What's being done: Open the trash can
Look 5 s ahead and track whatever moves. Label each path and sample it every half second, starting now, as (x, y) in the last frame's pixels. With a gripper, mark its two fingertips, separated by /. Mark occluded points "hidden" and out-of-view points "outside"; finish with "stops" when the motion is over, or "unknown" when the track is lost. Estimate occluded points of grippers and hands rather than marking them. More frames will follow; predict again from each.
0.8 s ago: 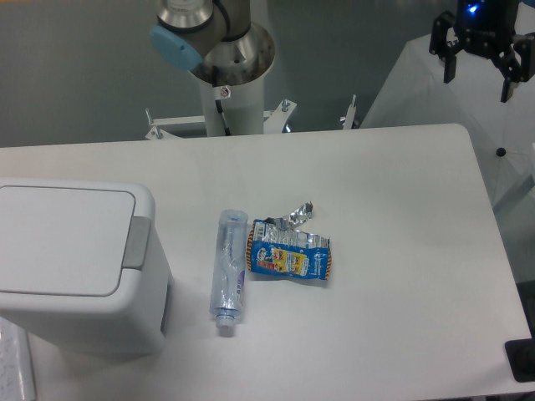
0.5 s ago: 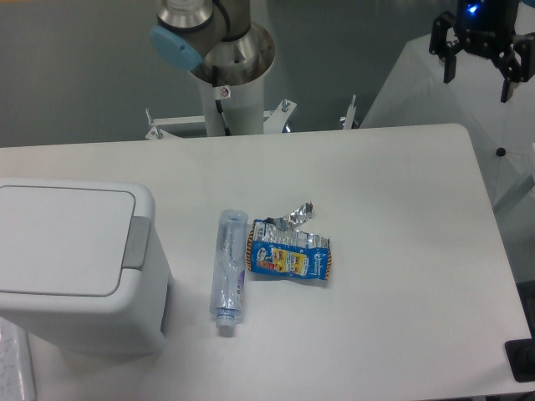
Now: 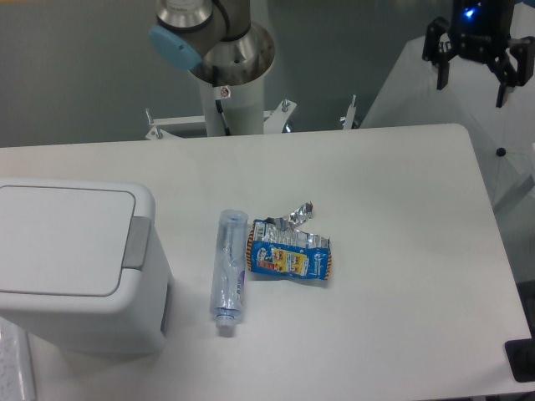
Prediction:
gripper: (505, 101)/(449, 85) (470, 123)/(406, 116) (400, 172)/(337, 177) (330, 204)/(268, 210) (278, 225)/(215, 229) (241, 237)/(176, 238) (222, 245)/(156, 244) (216, 246)/(150, 246) (215, 248)/(151, 249) stops

